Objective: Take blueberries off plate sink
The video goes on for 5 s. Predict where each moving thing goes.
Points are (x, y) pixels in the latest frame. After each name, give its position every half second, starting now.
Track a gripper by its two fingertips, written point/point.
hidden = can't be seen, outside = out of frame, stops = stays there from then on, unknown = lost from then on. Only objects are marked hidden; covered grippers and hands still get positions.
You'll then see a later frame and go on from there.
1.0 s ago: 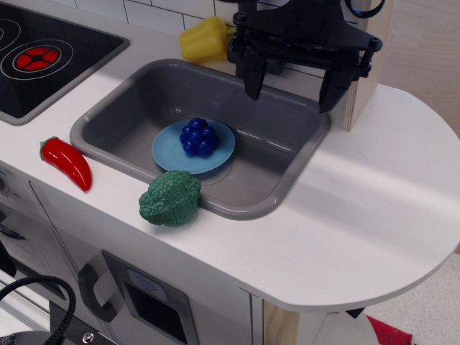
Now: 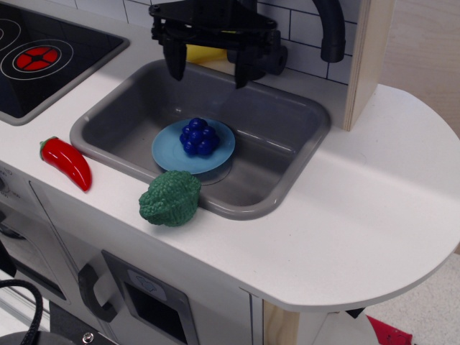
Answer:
dark blue toy blueberries: (199, 137) (199, 137) (199, 137) (198, 137) (196, 137) (204, 126) (212, 108) (226, 155) (234, 178) (233, 194) (236, 195)
black robot gripper: (178, 80)/(240, 88) (154, 81)/(209, 85) (152, 104)/(204, 108) (163, 125)/(213, 128) (173, 145)/(223, 148) (182, 136)/(228, 135) (190, 119)/(236, 116) (204, 165)/(252, 166) (211, 188)/(261, 188) (209, 173)/(268, 170) (206, 144)/(267, 136)

